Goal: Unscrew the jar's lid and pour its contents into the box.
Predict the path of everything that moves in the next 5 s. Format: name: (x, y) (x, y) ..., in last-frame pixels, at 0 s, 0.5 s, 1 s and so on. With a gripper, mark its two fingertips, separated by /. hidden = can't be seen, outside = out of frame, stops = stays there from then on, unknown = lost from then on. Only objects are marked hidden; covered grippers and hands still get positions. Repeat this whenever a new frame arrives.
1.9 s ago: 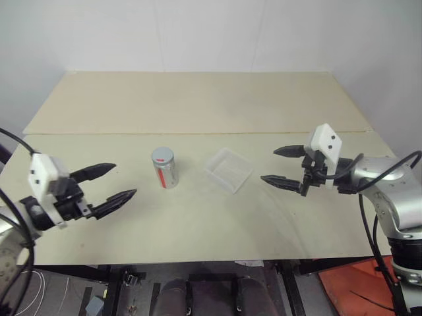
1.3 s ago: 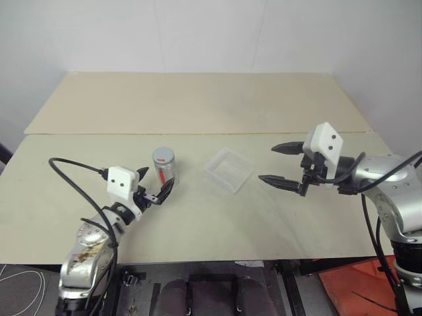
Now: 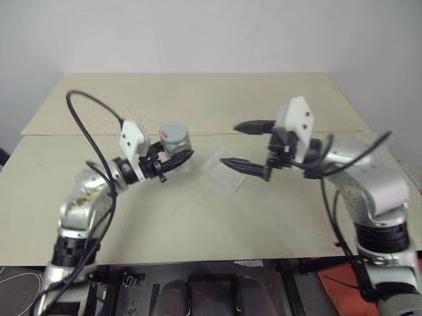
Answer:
silver jar with red stripe: (177, 149) (185, 154) (190, 162) (187, 163) (179, 157) (188, 160) (179, 157) (173, 156) (182, 154) (183, 152) (180, 152)
grey lid with red mark: (173, 134) (182, 137) (187, 143) (186, 144) (176, 137) (185, 140) (177, 138) (170, 137) (179, 135) (181, 133) (177, 133)
left gripper: (185, 138)/(194, 151) (194, 146)/(201, 162) (199, 155)/(204, 174) (198, 157)/(200, 177) (191, 149)/(194, 167) (198, 151)/(202, 169) (191, 149)/(194, 166) (185, 148)/(188, 166) (193, 146)/(196, 163) (195, 144)/(198, 161) (191, 144)/(195, 161)
right gripper: (233, 128)/(220, 160) (198, 125)/(189, 156) (179, 132)/(177, 161) (168, 134)/(178, 165) (200, 126)/(196, 163) (171, 116)/(157, 149) (179, 118)/(165, 151) (206, 108)/(191, 136) (187, 111)/(173, 144) (178, 111)/(164, 144) (184, 113)/(172, 145)

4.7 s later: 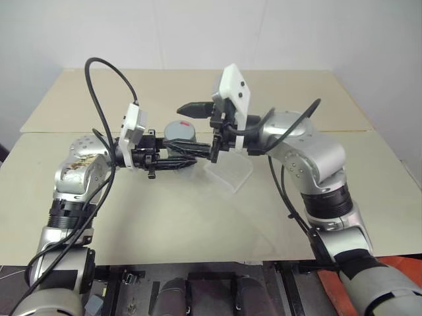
silver jar with red stripe: (182, 151) (179, 152) (177, 153) (180, 154) (181, 155) (180, 156) (182, 145) (199, 133) (225, 127) (223, 127) (190, 124)
grey lid with red mark: (180, 133) (176, 133) (174, 134) (178, 134) (183, 127) (207, 108) (257, 161) (283, 183) (286, 183) hidden hidden
left gripper: (194, 144)/(197, 161) (191, 144)/(194, 162) (189, 145)/(192, 162) (192, 145)/(196, 163) (193, 147)/(197, 164) (191, 148)/(195, 165) (190, 137)/(196, 152) (204, 125)/(212, 134) (231, 120)/(239, 124) (230, 120)/(238, 126) (193, 112)/(204, 122)
right gripper: (177, 111)/(162, 143) (190, 114)/(178, 146) (205, 117)/(193, 148) (187, 116)/(176, 148) (178, 115)/(167, 138) (202, 97)/(191, 113) (254, 153)/(244, 162) (272, 166)/(258, 179) (260, 155)/(247, 174) stops

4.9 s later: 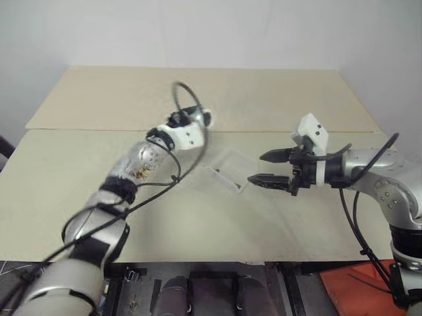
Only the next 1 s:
silver jar with red stripe: (196, 119) (166, 144) (165, 163)
left gripper: (201, 107)/(210, 117) (158, 135)/(179, 143) (156, 152)/(185, 161)
right gripper: (259, 158)/(247, 178) (258, 151)/(243, 172) (259, 149)/(245, 172)

